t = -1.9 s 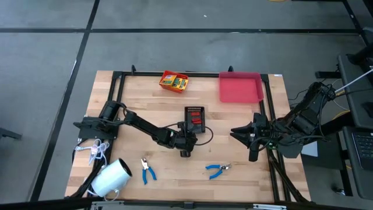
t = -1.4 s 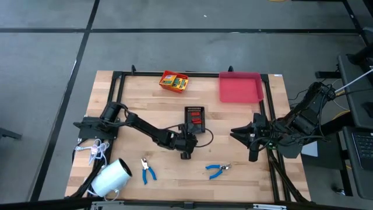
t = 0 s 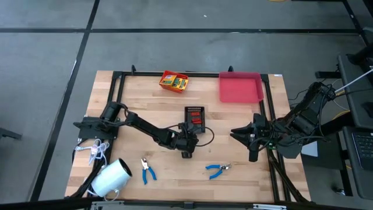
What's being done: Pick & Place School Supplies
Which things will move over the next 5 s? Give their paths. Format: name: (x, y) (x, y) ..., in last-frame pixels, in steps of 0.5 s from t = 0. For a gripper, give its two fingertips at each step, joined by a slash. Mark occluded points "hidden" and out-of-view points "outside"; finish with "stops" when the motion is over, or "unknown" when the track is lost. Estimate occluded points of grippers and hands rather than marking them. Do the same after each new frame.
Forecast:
robot's left gripper: (193, 137)/(194, 140) (192, 140)/(193, 144) (198, 144)/(198, 144) (196, 121)/(196, 122) (195, 119)/(196, 125) (166, 128)/(170, 133) (152, 166)/(158, 166) (154, 174)/(161, 173) (153, 176)/(158, 176) stops
robot's right gripper: (230, 134)/(231, 131) (230, 135)/(231, 131) (230, 135)/(231, 131) (230, 134)/(231, 131) (231, 133)/(231, 130) (231, 133)/(231, 129) (230, 134)/(231, 130) (230, 134)/(231, 130) (234, 130)/(234, 127) (236, 129)/(237, 126) (237, 130)/(238, 126)

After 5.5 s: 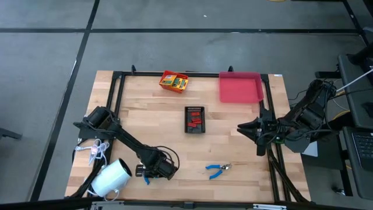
blue-handled pliers: (147, 172) (152, 166) (173, 146) (198, 123) (203, 113) (204, 108) (204, 102) (204, 99) (203, 100) (202, 103) (203, 105)
robot's left gripper: (154, 177)/(159, 177) (161, 175)/(161, 175) (176, 153)/(177, 154) (197, 130)/(197, 131) (202, 128)/(201, 129) (202, 120)/(202, 121) (202, 119)/(201, 120) (203, 109)/(203, 109) (202, 116)/(202, 116) (202, 118)/(202, 118) (202, 120)/(202, 120)
robot's right gripper: (237, 130)/(238, 126) (237, 130)/(238, 126) (236, 128)/(237, 125) (232, 119)/(233, 116) (223, 100)/(225, 94) (212, 94)/(211, 90) (207, 92)/(208, 89) (211, 91)/(212, 88) (209, 90)/(211, 87) (204, 91)/(206, 87) (200, 91)/(202, 87)

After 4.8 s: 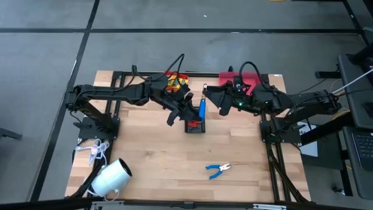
blue-handled pliers: (203, 103) (202, 106) (207, 103) (219, 97) (240, 92) (238, 91) (234, 92) stops
robot's left gripper: (202, 118)/(202, 119) (202, 121)/(201, 121) (198, 126)/(196, 129) (187, 119)/(188, 123) (185, 108)/(186, 111) (183, 104)/(184, 107) (181, 104)/(183, 107) (168, 104)/(169, 106) (166, 103)/(168, 105) (166, 108)/(168, 110) (166, 108)/(168, 111)
robot's right gripper: (203, 91)/(205, 87) (200, 91)/(202, 88) (201, 89)/(202, 87) (219, 81)/(222, 80) (240, 75)/(243, 75) (237, 80)/(240, 80) (227, 81)/(235, 81) (224, 139)/(228, 137) (232, 165)/(232, 160) (224, 171)/(223, 165) (224, 172)/(223, 162)

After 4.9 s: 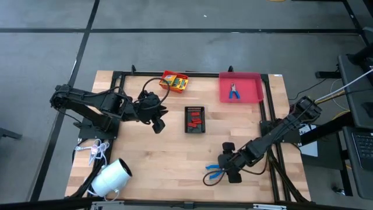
blue-handled pliers: (218, 170) (218, 169) (216, 164) (217, 139) (225, 106) (235, 78) hidden (238, 74) (237, 80) (237, 87) (236, 88)
robot's right gripper: (223, 170)/(222, 161) (226, 172)/(225, 163) (223, 166)/(224, 163) (217, 166)/(219, 163) (224, 106)/(226, 107) (227, 76)/(228, 79) (232, 64)/(231, 67) (230, 83)/(232, 85) (239, 101)/(242, 99) (246, 94)/(248, 91) (247, 91)/(247, 88)

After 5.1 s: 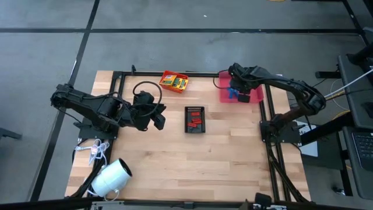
blue-handled pliers: (235, 88) (232, 84) (228, 82) (228, 83) stops
robot's left gripper: (164, 105)/(166, 106) (164, 105)/(166, 106) (164, 105)/(166, 107) (164, 107)/(166, 108) (164, 108)/(166, 110) (166, 122)/(167, 125) (167, 102)/(167, 104) (149, 112)/(149, 115) (146, 111)/(146, 113) (147, 119)/(147, 120) (146, 112)/(146, 113)
robot's right gripper: (245, 90)/(245, 87) (239, 87)/(240, 85) (234, 87)/(235, 84) (232, 87)/(234, 84) (225, 88)/(232, 83) (222, 93)/(223, 89) (236, 99)/(237, 95) (243, 94)/(245, 91) (233, 114)/(235, 111) (233, 168)/(235, 163) (206, 138)/(205, 133)

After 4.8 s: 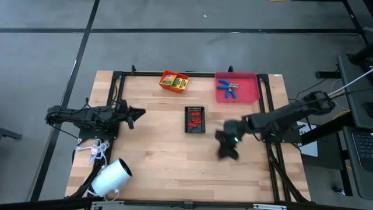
robot's right gripper: (219, 162)/(218, 157) (208, 115)/(207, 108) (223, 118)/(221, 111) (235, 121)/(233, 114) (237, 121)/(236, 115) (237, 127)/(236, 122) (235, 112)/(236, 106) stops

